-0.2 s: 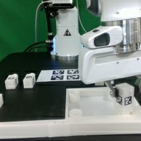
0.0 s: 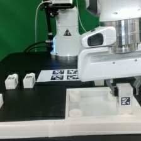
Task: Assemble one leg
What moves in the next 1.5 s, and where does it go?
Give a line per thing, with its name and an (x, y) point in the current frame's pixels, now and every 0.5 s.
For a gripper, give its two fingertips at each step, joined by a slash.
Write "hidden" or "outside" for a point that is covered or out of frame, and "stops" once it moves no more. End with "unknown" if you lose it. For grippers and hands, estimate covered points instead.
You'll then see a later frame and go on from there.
white table leg with markers: (125, 99) (119, 99) (114, 98) (111, 97)
white square tabletop: (101, 105) (95, 103) (92, 102) (89, 102)
robot gripper: (115, 94)/(136, 93) (110, 92)/(128, 96) (101, 90)/(121, 99) (95, 89)/(115, 101)

